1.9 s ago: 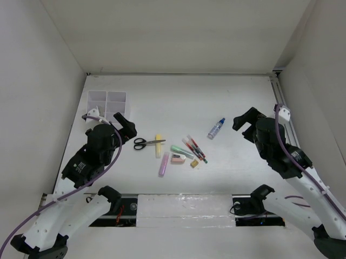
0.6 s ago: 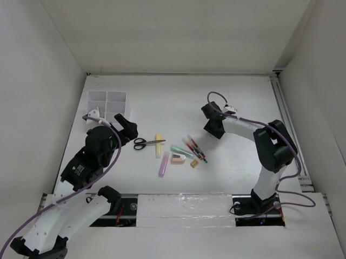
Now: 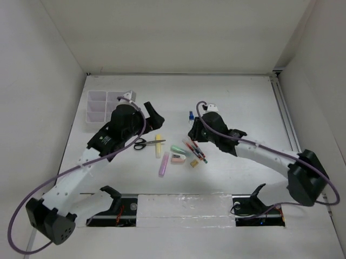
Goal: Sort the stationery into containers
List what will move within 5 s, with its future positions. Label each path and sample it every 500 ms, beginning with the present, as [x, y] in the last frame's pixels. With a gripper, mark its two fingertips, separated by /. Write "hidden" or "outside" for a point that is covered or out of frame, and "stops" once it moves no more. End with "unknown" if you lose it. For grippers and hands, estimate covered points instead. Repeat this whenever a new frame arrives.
clear spray bottle with blue cap: [192, 122] [184, 120] [180, 120] [180, 116] [171, 98] [148, 83] hidden hidden hidden hidden hidden
robot's left gripper: [146, 124]/[163, 118] [172, 118]/[185, 116] [178, 120]/[185, 119] [180, 118]/[183, 117] [170, 96]/[174, 96] [140, 79]/[145, 77] [95, 83]/[99, 79] [87, 87]/[90, 84] [89, 88]/[92, 84] [92, 93]/[94, 89] [90, 97]/[97, 87]
robot's right gripper: [190, 133]/[196, 133] [182, 134]/[187, 131] [178, 133]/[182, 130] [175, 133]/[182, 128] [188, 126]/[203, 121] [211, 129]/[229, 126] [201, 135]/[218, 130] [198, 139]/[213, 133] [197, 140]/[212, 134] [198, 142]/[212, 134] [195, 143]/[210, 135]

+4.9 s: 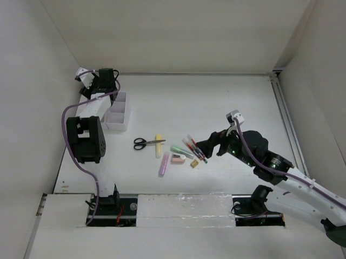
green highlighter: [182, 152] [182, 152] [182, 152] [182, 152] [182, 152] [180, 152] [179, 140] [172, 139] [166, 137] [157, 123] hidden
robot's left gripper: [90, 97]/[95, 88] [88, 79]/[101, 62] [113, 87]/[132, 73] [108, 126]/[128, 116] [113, 128]/[133, 119] [114, 127]/[134, 119] [125, 126]/[145, 120] [155, 125]/[167, 123] [165, 123]/[166, 122] [147, 106]/[150, 105] [105, 85]/[107, 83]
robot's right gripper: [196, 143]/[211, 135] [190, 141]/[206, 135] [190, 142]/[199, 138] [185, 147]/[193, 143] [181, 156]/[190, 151] [183, 156]/[186, 154] [183, 146]/[187, 144] [169, 139]/[173, 137] [163, 138]/[167, 136] [163, 136]/[180, 130] [181, 142]/[198, 137]

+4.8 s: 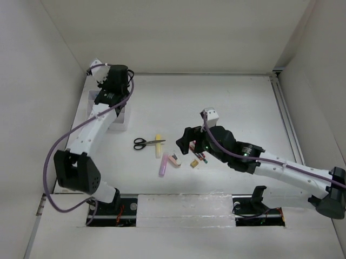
yellow highlighter: [158, 146] [158, 146] [158, 146] [158, 146] hidden hidden hidden hidden [164, 127] [159, 128] [153, 125]
robot's left gripper: [115, 84]/[117, 81] [102, 85]/[104, 83] [103, 89]/[107, 83] [99, 76]/[113, 60] [93, 84]/[111, 69] [96, 106]/[116, 94] [97, 105]/[117, 94] [103, 105]/[122, 95] [136, 112]/[151, 108] [148, 115]/[158, 112] [153, 114]/[155, 113]
robot's right gripper: [177, 141]/[194, 136] [185, 141]/[201, 136] [183, 144]/[200, 138] [172, 146]/[190, 141] [159, 145]/[172, 144] [154, 151]/[164, 149] [157, 148]/[161, 147] [180, 139]/[185, 139] [166, 135]/[171, 134] [157, 130]/[162, 129] [150, 130]/[155, 128]

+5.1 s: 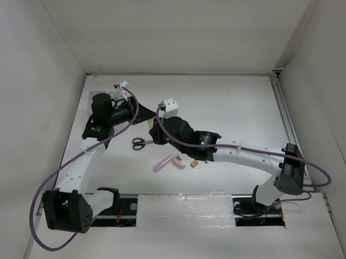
yellow highlighter: [151, 125] [134, 106] [116, 87] [116, 92] [120, 97] [118, 98] stops
robot's left gripper: [154, 114]/[156, 113] [124, 94]/[126, 92] [102, 80]/[104, 78] [100, 85]/[102, 82] [102, 92]/[110, 81] [90, 70]/[105, 52] [101, 103]/[119, 91] [101, 118]/[120, 107] [100, 118]/[119, 108] [100, 118]/[120, 108] [110, 121]/[128, 113]
robot's right gripper: [150, 130]/[155, 128] [159, 135]/[179, 131] [176, 143]/[195, 139] [176, 145]/[194, 141] [175, 147]/[194, 143] [170, 146]/[189, 148] [163, 150]/[180, 154] [159, 157]/[172, 160] [156, 160]/[167, 163] [157, 163]/[162, 164] [163, 165]/[167, 165]

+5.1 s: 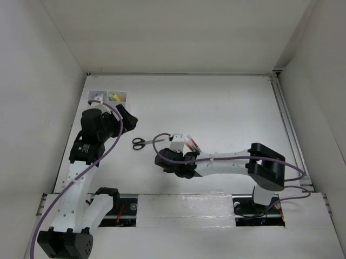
purple highlighter: hidden [158, 148] [151, 140] [144, 130] [124, 101] [114, 88] [117, 93] [117, 94] hidden hidden hidden
robot's left gripper: [119, 125]/[136, 118] [139, 128]/[152, 126] [147, 132]/[155, 131] [142, 119]/[144, 119] [110, 87]/[111, 86] [107, 77]/[109, 76] [110, 82]/[111, 81] [108, 86]/[115, 81] [98, 67]/[116, 55] [101, 58]/[122, 49] [115, 94]/[135, 89]
robot's right gripper: [165, 164]/[170, 164] [157, 150]/[161, 149] [148, 143]/[152, 141] [146, 141]/[164, 135] [173, 146]/[190, 142] [179, 150]/[195, 146] [184, 151]/[200, 147] [186, 151]/[202, 148] [181, 158]/[198, 151] [166, 159]/[184, 151] [173, 158]/[189, 150]

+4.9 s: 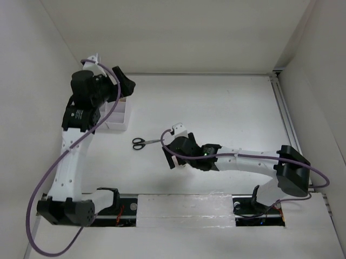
small pink stapler: [179, 162] hidden hidden hidden [158, 128] [154, 128] [148, 128] [130, 120] [104, 107] [94, 101] [97, 102]
robot's left gripper: [115, 88]/[134, 82] [121, 101]/[139, 97] [123, 103]/[140, 100] [145, 128]/[155, 124] [149, 127]/[157, 125] [150, 127]/[157, 125] [152, 126]/[154, 126] [128, 110]/[130, 108] [88, 101]/[89, 98] [87, 103]/[89, 100] [90, 103]/[91, 99]
robot's right gripper: [169, 158]/[186, 150] [173, 167]/[187, 158] [176, 165]/[180, 161] [168, 151]/[173, 148] [157, 137]/[163, 134] [148, 131]/[154, 128] [144, 133]/[155, 127] [163, 132]/[181, 126] [187, 136]/[204, 131] [189, 140]/[205, 134] [191, 141]/[206, 135]

